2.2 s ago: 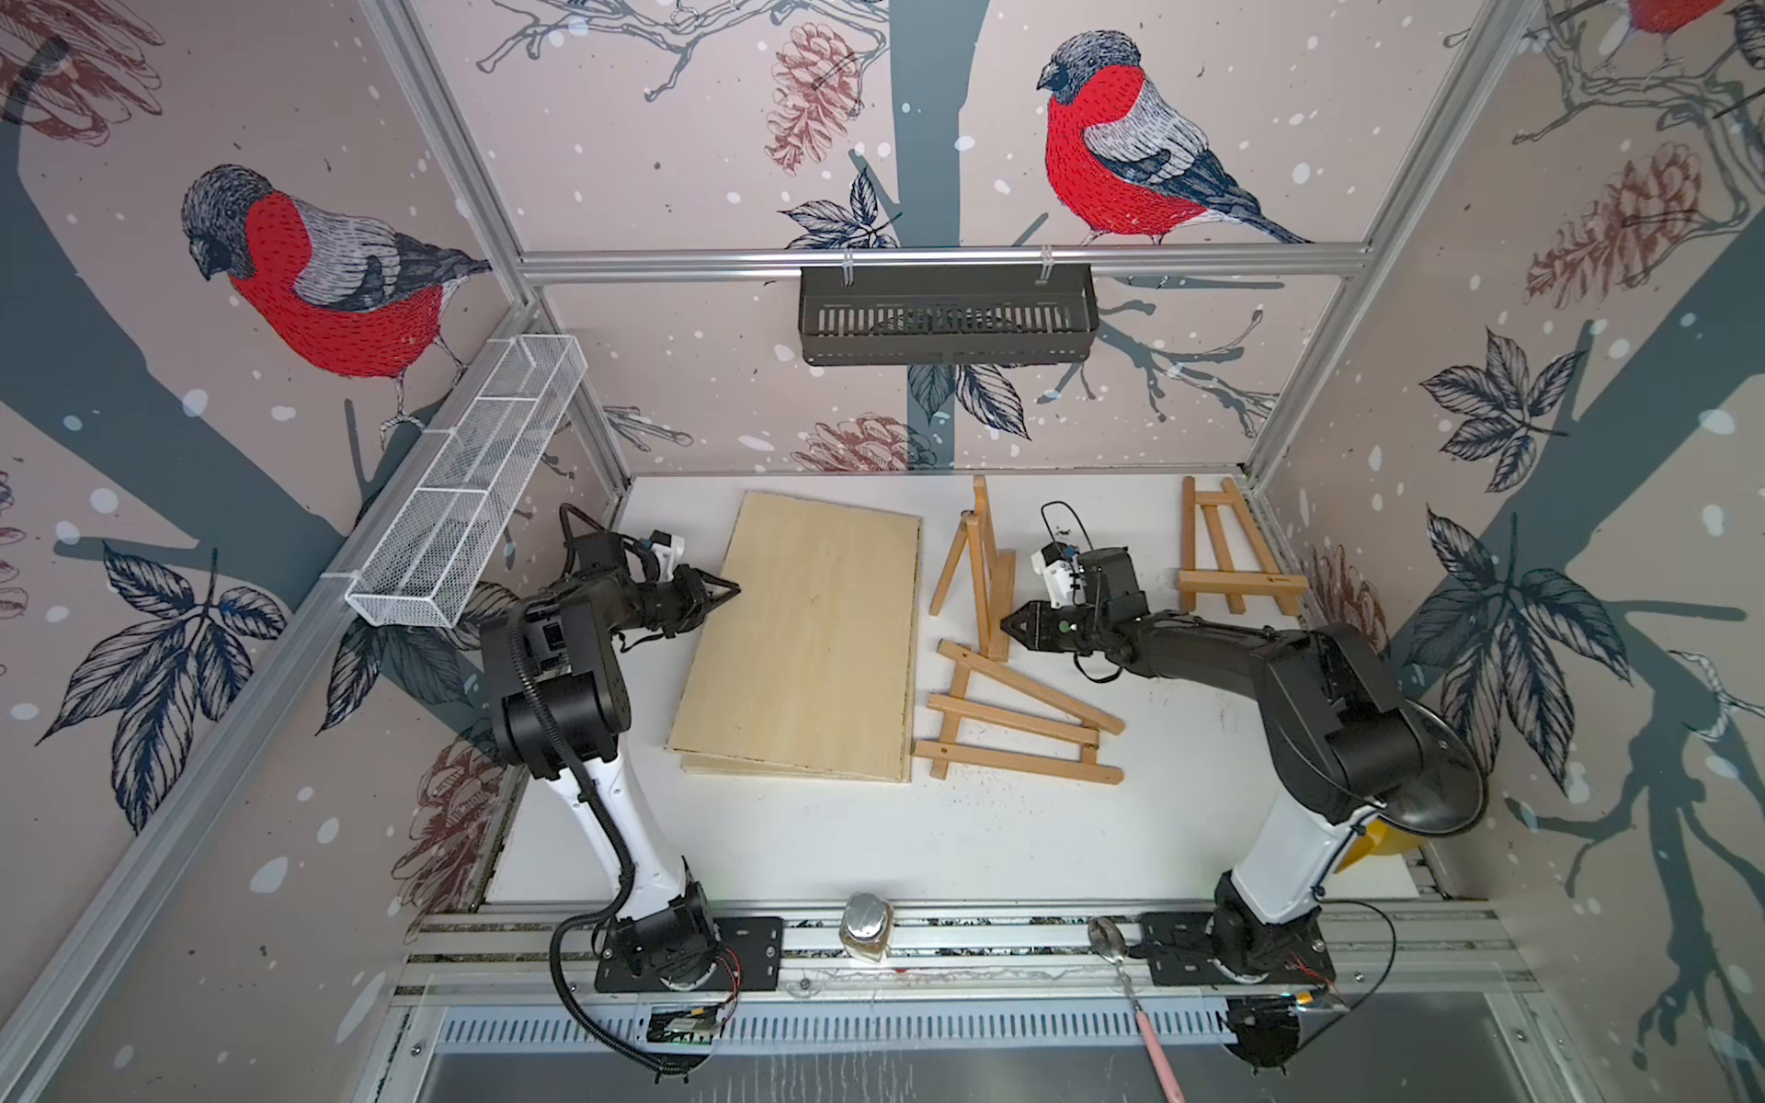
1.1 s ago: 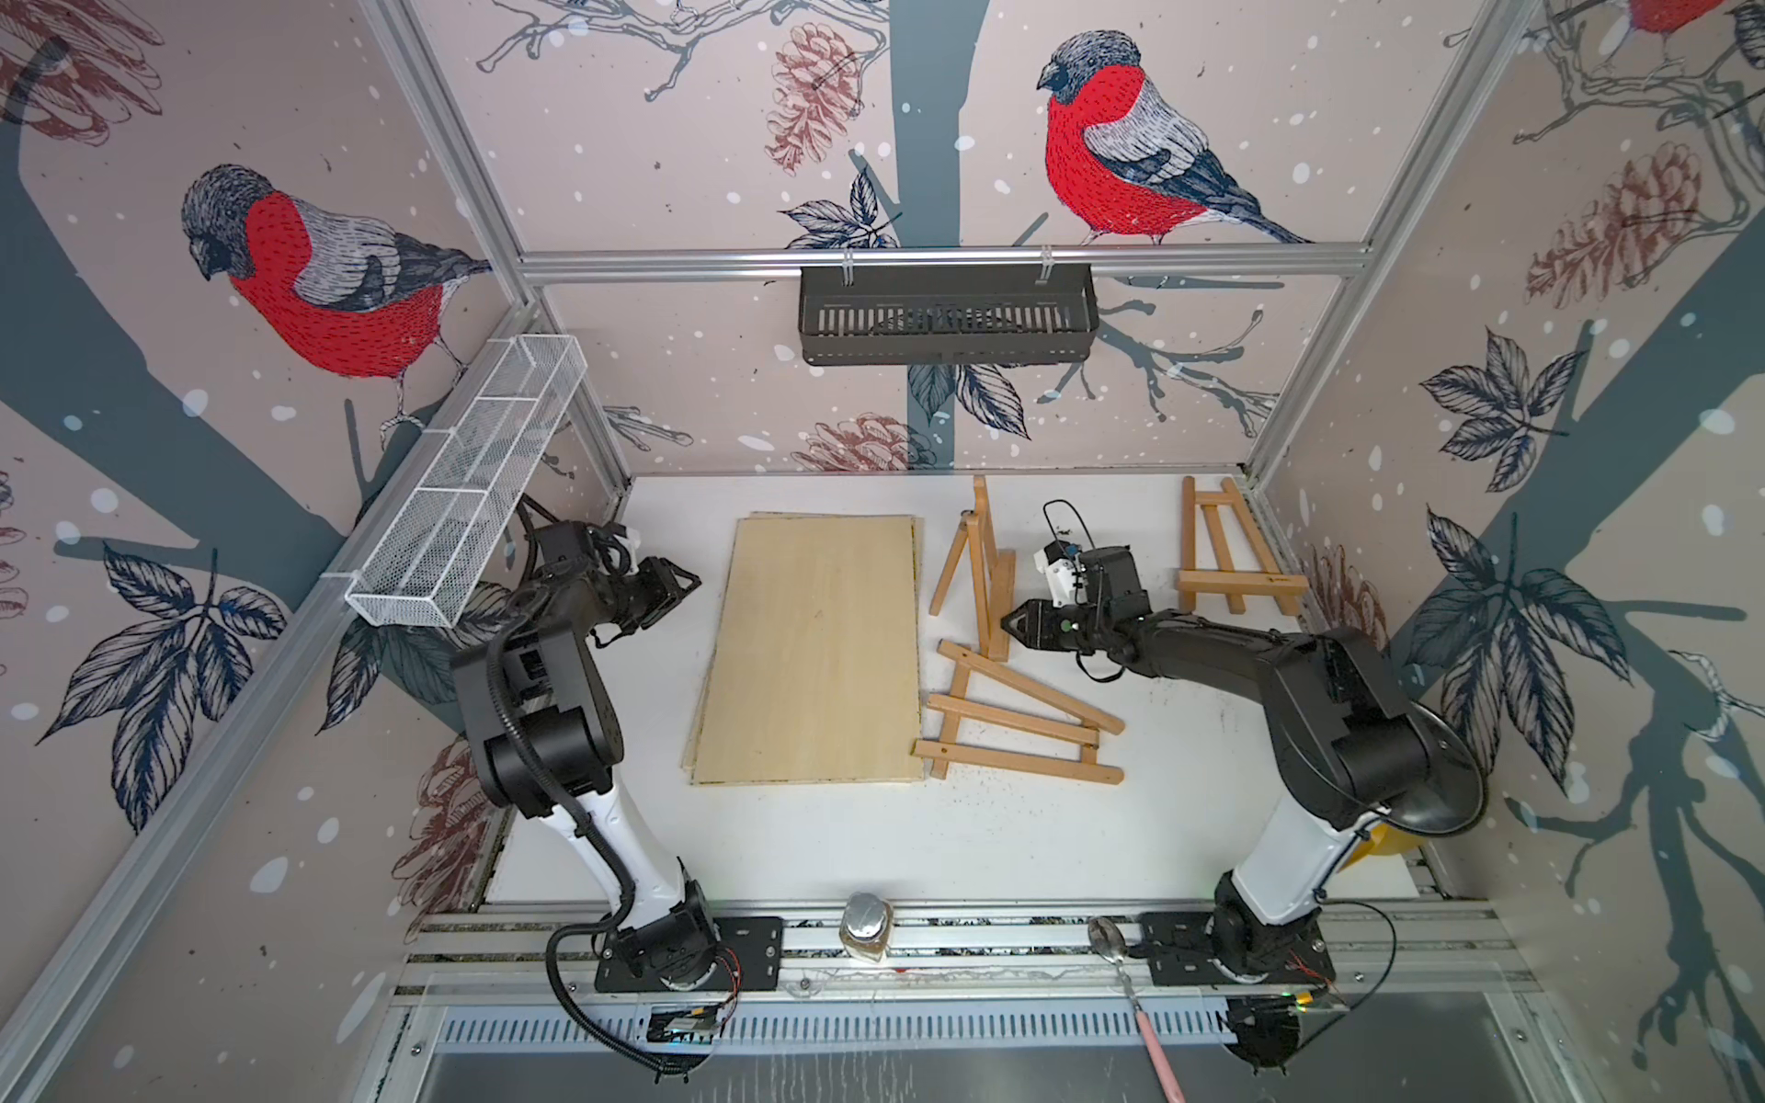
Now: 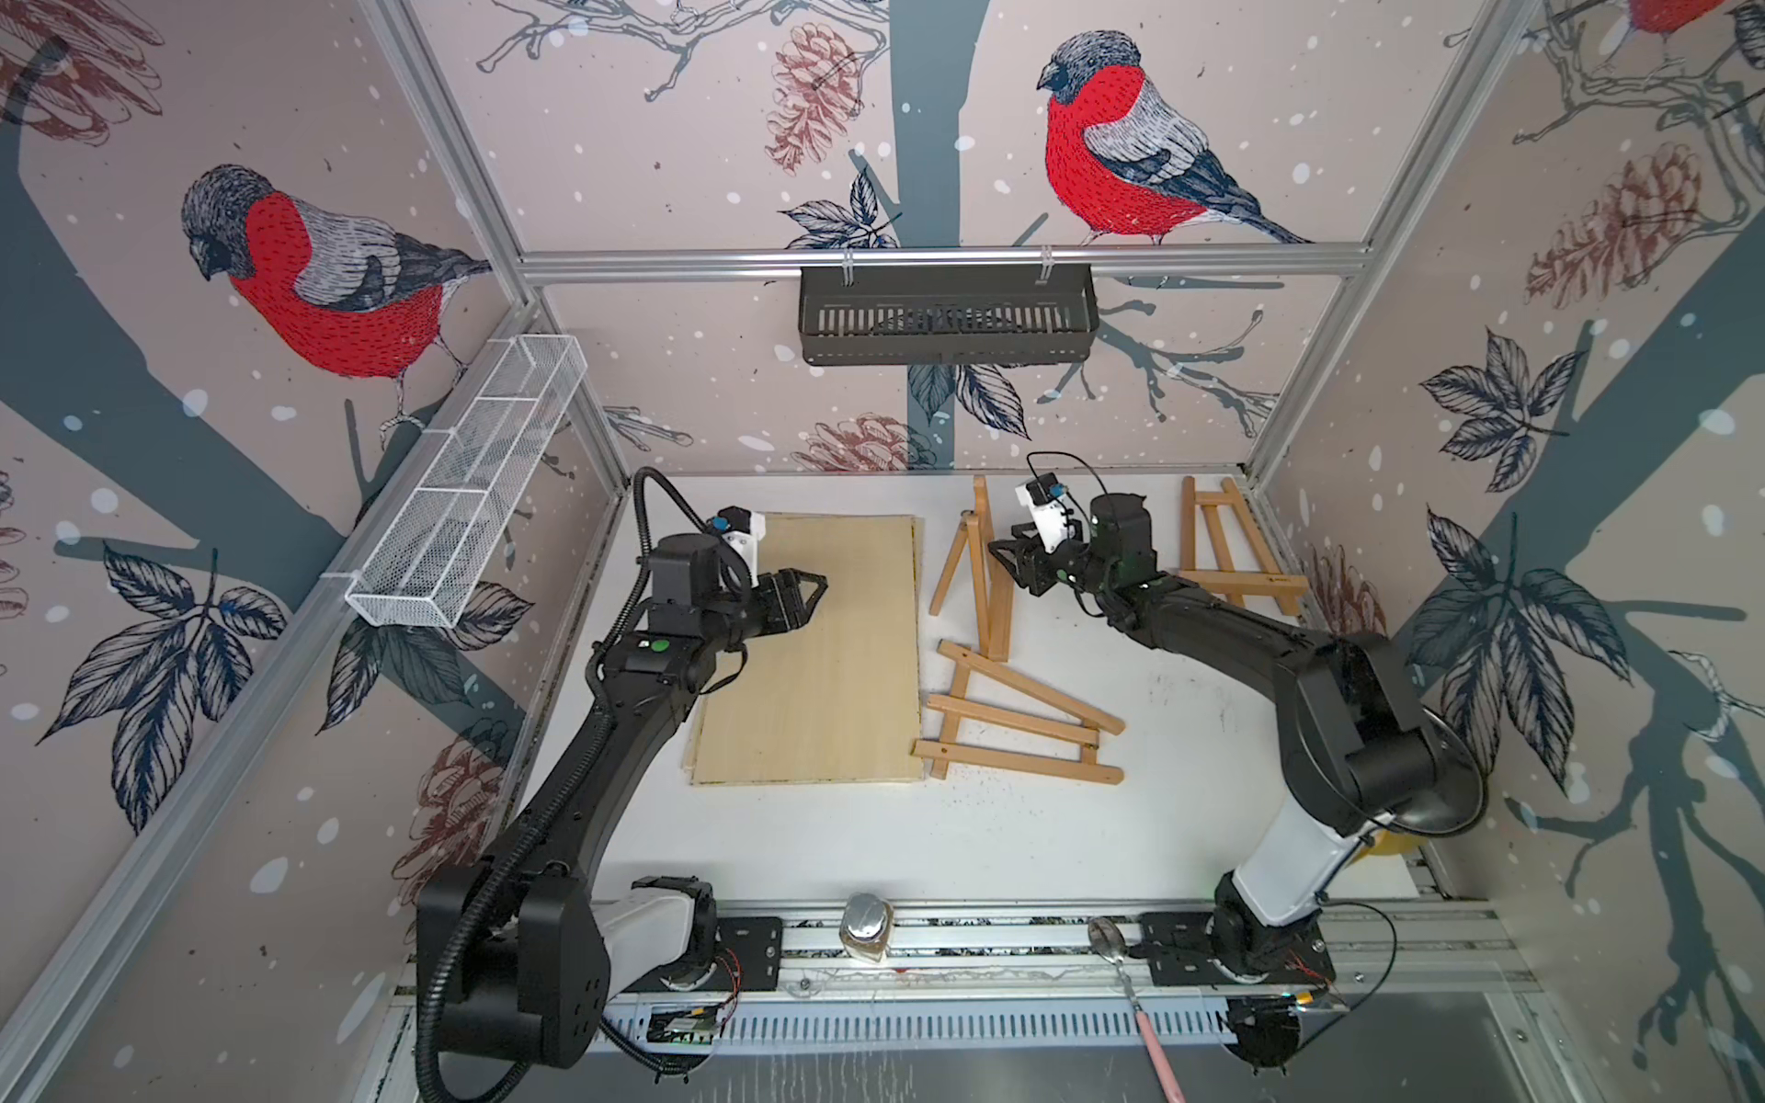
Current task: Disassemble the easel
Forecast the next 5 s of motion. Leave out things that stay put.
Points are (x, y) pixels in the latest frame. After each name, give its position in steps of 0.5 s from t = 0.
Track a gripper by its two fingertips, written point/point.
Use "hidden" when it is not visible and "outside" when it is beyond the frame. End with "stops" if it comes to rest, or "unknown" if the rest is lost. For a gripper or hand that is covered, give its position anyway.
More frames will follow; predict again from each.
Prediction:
small wooden easel: (979, 571) (980, 571) (982, 571) (1016, 555) (1058, 535) (1100, 529) (1114, 551) stops
robot's left gripper: (793, 587)/(823, 581) (804, 574)/(835, 568) (806, 572)/(836, 565) (806, 575)/(836, 569) (809, 580)/(839, 574) (802, 579)/(836, 578) (780, 536)/(821, 545) (773, 515)/(830, 528) (782, 541)/(836, 551) stops
robot's right gripper: (989, 546)/(1010, 531) (975, 531)/(995, 513) (972, 530)/(985, 513) (984, 537)/(991, 529) (1011, 501)/(1021, 493) (1141, 512)/(1156, 509) (1153, 568)/(1167, 567) (1149, 542)/(1162, 541) (1137, 530)/(1148, 528) stops

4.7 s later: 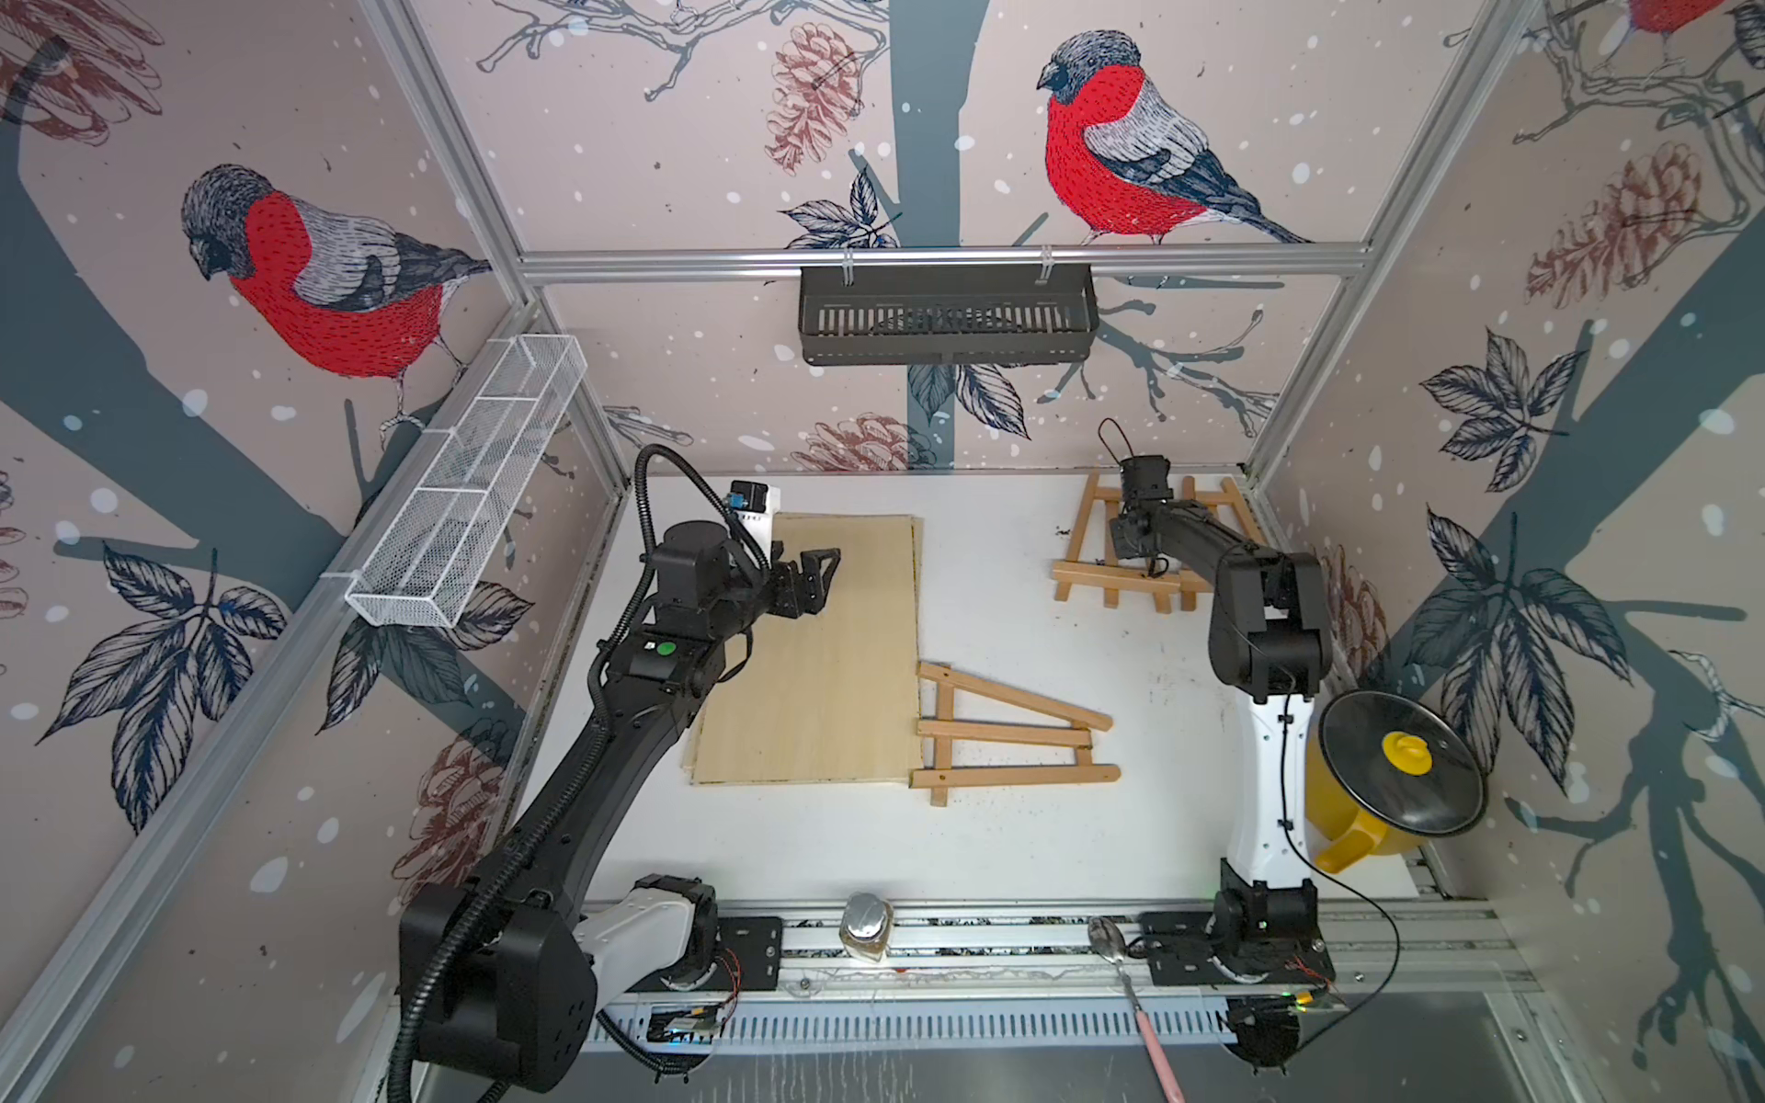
robot's left gripper: (785, 545)/(837, 554) (786, 547)/(838, 555) (794, 550)/(844, 556) (797, 552)/(846, 559) (832, 559)/(870, 569) (935, 633)/(957, 653) (1002, 705)/(1024, 733) (1010, 715)/(1031, 745) (1012, 724)/(1030, 754) (1021, 728)/(1028, 740) (1028, 714)/(1035, 727)
robot's right gripper: (1140, 538)/(1151, 536) (1136, 529)/(1162, 524) (1109, 523)/(1136, 519) (1039, 661)/(1059, 656) (1062, 705)/(1088, 706) (1095, 689)/(1123, 695) (1128, 634)/(1155, 641) (1133, 638)/(1160, 644) stops

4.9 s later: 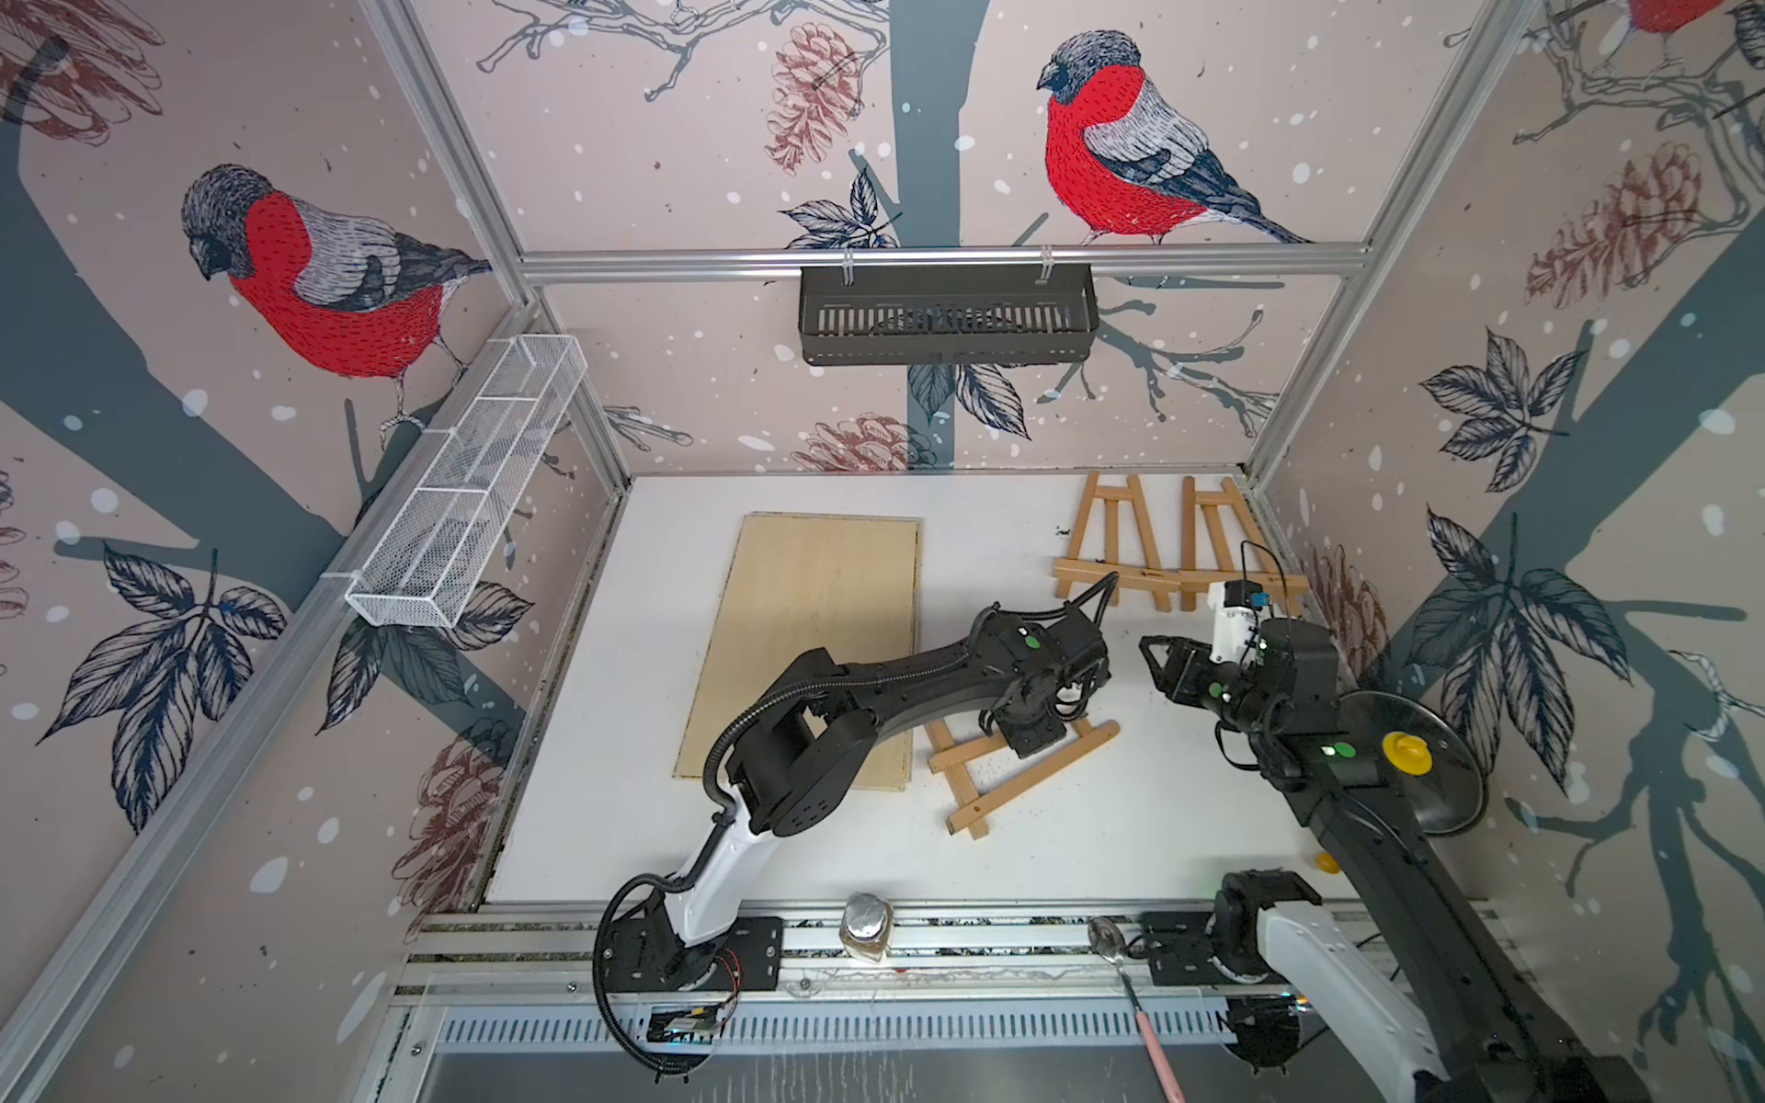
small wooden easel: (1009, 739) (1026, 692) (1056, 642) (1019, 705) (999, 767) (1037, 816) stops
robot's left gripper: (1023, 724)/(1030, 737) (1036, 672)/(1045, 684) (1041, 626)/(1050, 639) (1031, 613)/(1036, 629) (1048, 612)/(1048, 629) (1047, 613)/(1050, 632) (1073, 768)/(1084, 788) (1051, 861)/(1063, 885) (1036, 854)/(1048, 880) (1029, 863)/(1040, 886) (1029, 851)/(1035, 867)
robot's right gripper: (1143, 641)/(1169, 648) (1171, 618)/(1199, 623) (1202, 609)/(1233, 613) (1169, 616)/(1192, 607) (1139, 640)/(1155, 617) (1126, 610)/(1148, 597) (1136, 610)/(1162, 609) (1144, 606)/(1172, 604) stops

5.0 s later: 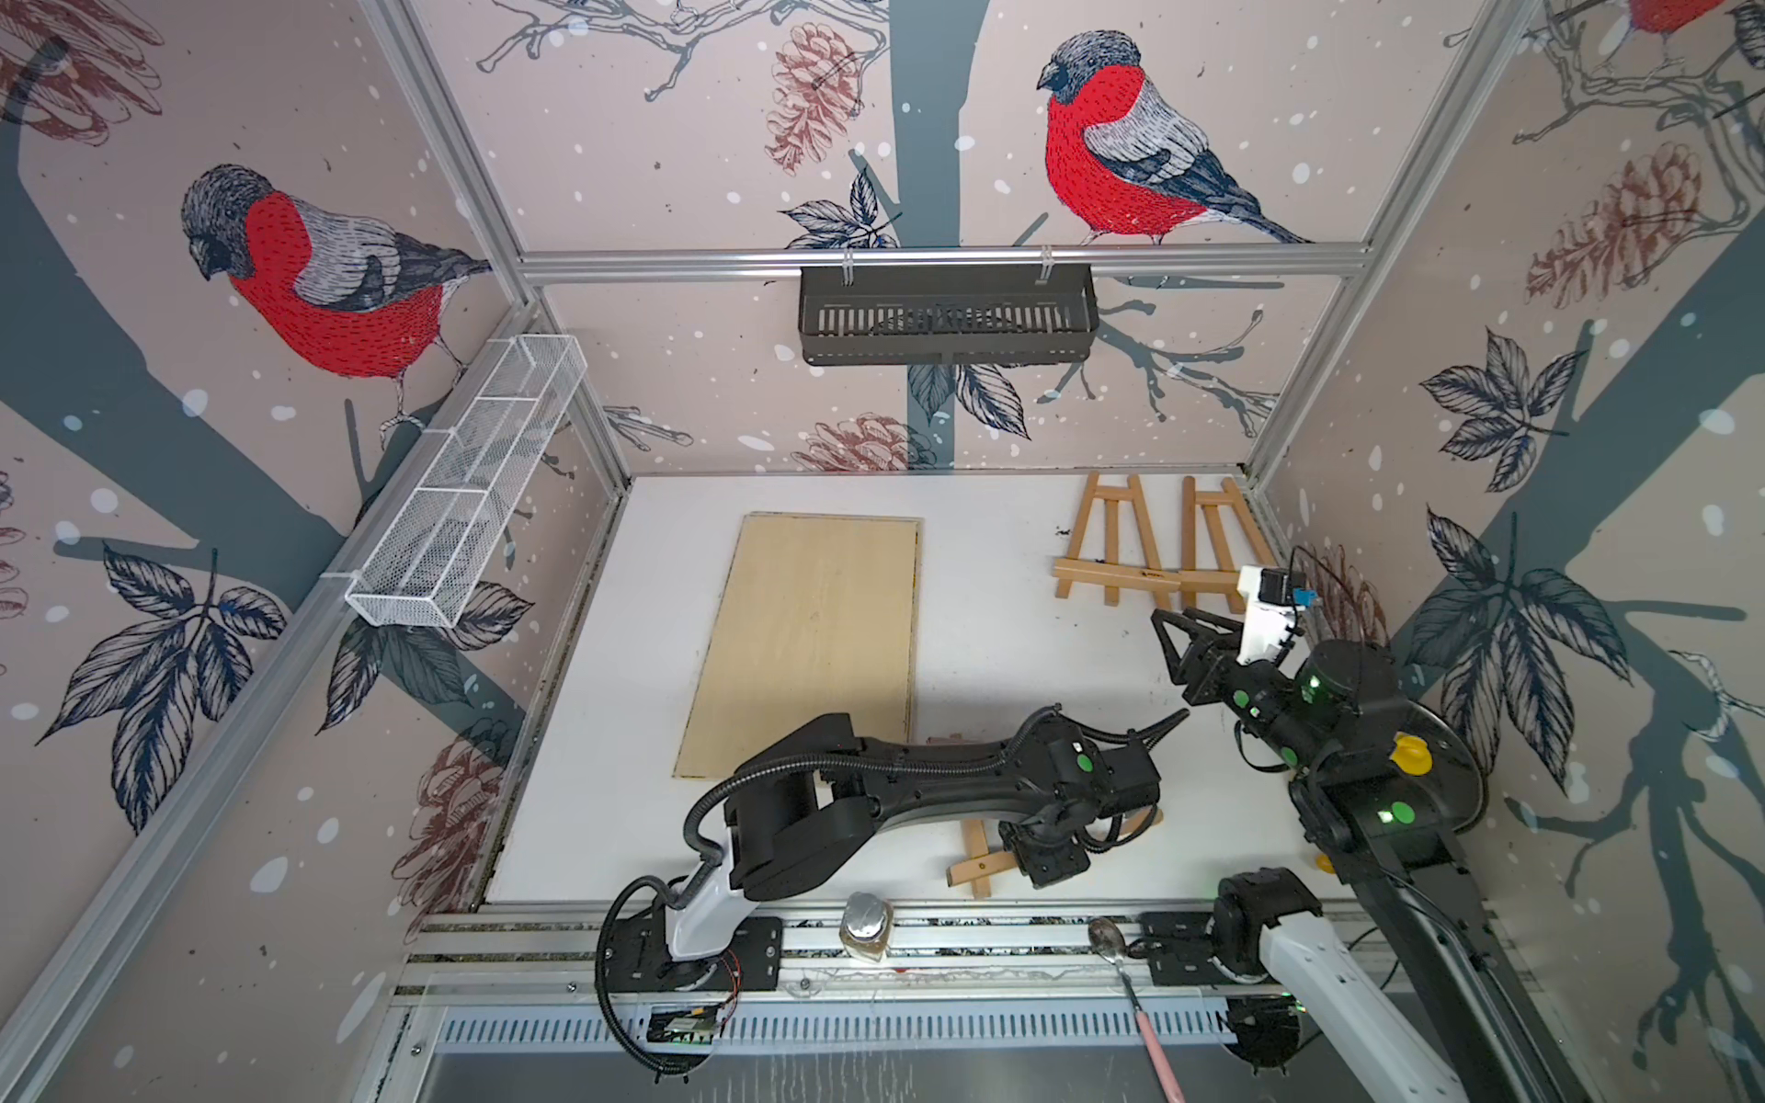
small wooden easel: (1034, 811) (1040, 711) (1044, 647) (1053, 631) (1058, 631) (1060, 634) (1062, 637) (1063, 629) (1083, 567) (1039, 559) (1017, 567)
robot's left gripper: (1030, 848)/(1036, 864) (1036, 762)/(1044, 777) (1025, 691)/(1030, 703) (1037, 691)/(1034, 705) (1046, 689)/(1041, 701) (1048, 689)/(1043, 702) (1049, 691)/(1044, 703) (1057, 679)/(1045, 707) (988, 591)/(1008, 635) (812, 537)/(865, 553) (754, 478)/(811, 483)
robot's right gripper: (1156, 613)/(1183, 611) (1259, 570)/(1297, 575) (1265, 575)/(1303, 582) (1136, 630)/(1156, 603) (1110, 634)/(1126, 602) (1094, 610)/(1113, 580) (1080, 589)/(1097, 566) (1078, 577)/(1086, 567) (1115, 530)/(1127, 526) (1064, 548)/(1076, 546) (1031, 544)/(1043, 542)

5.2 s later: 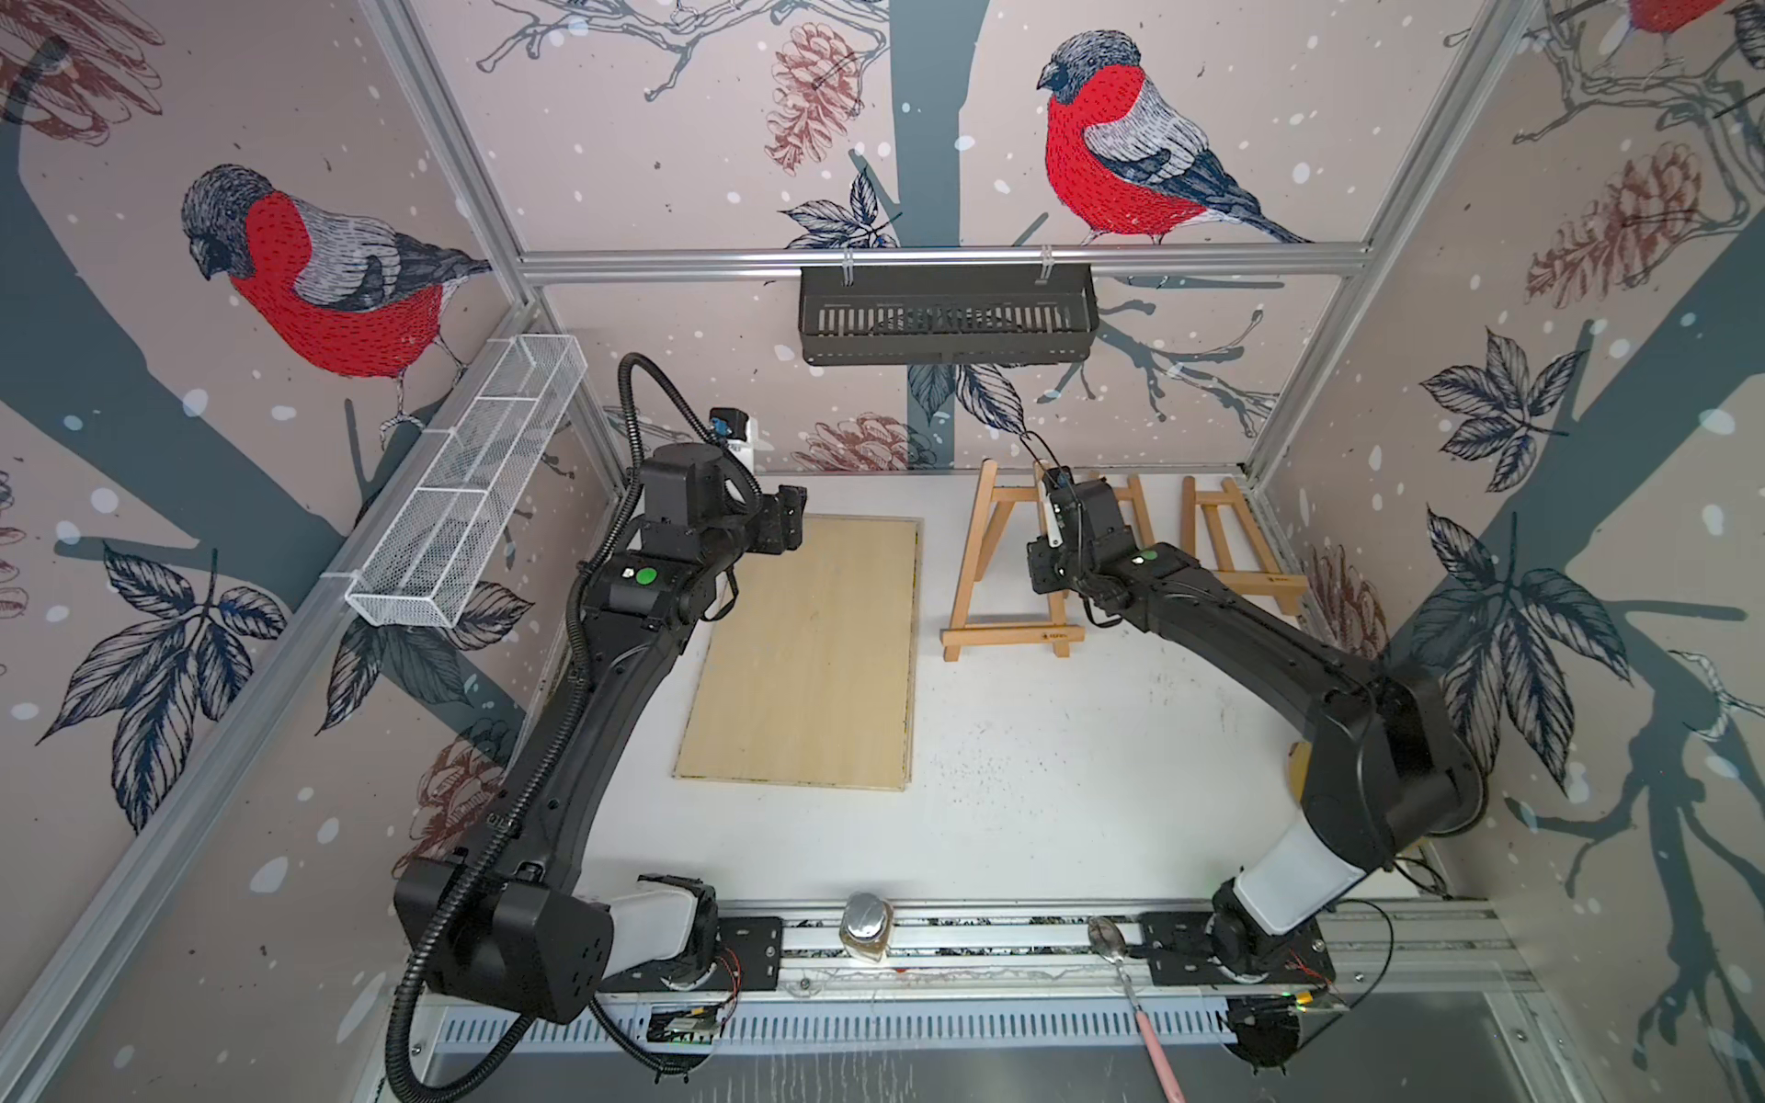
robot's left gripper: (745, 488)/(802, 492) (716, 499)/(773, 499) (705, 508)/(763, 506) (702, 513)/(758, 509) (705, 519)/(759, 515) (685, 542)/(726, 533) (701, 540)/(735, 531) (682, 506)/(721, 498) (693, 555)/(737, 549) (688, 571)/(733, 564) (688, 572)/(733, 565)
robot's right gripper: (1039, 550)/(1051, 548) (1045, 556)/(1057, 553) (1027, 551)/(1038, 548) (1019, 549)/(1030, 547) (1015, 551)/(1025, 549) (1019, 543)/(1034, 541) (990, 533)/(1005, 527) (853, 719)/(855, 714) (807, 814)/(807, 812) (805, 817)/(805, 815) (805, 797)/(806, 796)

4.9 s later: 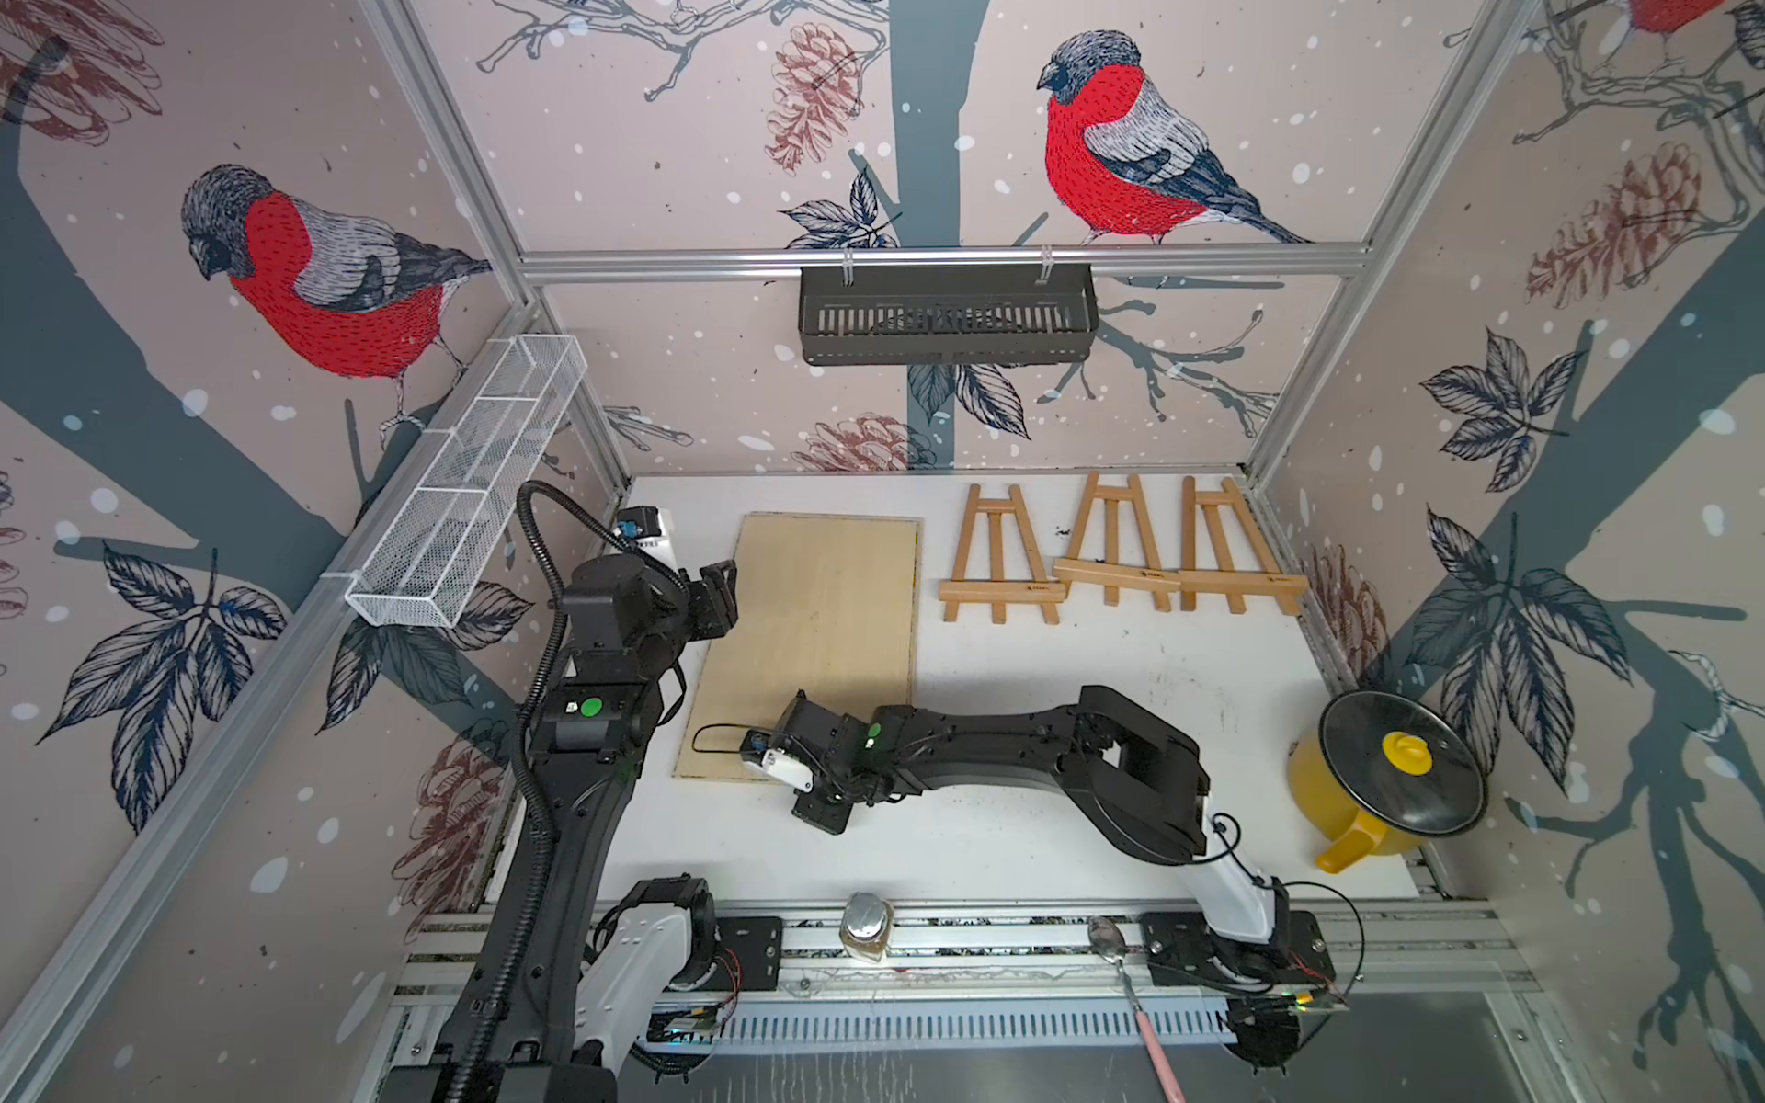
robot's left gripper: (688, 572)/(733, 565) (688, 573)/(732, 566) (680, 578)/(724, 569) (665, 581)/(692, 574) (673, 612)/(686, 609) (673, 656)/(685, 653) (681, 669)/(692, 665) stops
robot's right gripper: (805, 798)/(806, 797) (803, 788)/(804, 786) (820, 803)/(826, 787) (853, 719)/(859, 709) (921, 672)/(923, 671) stops

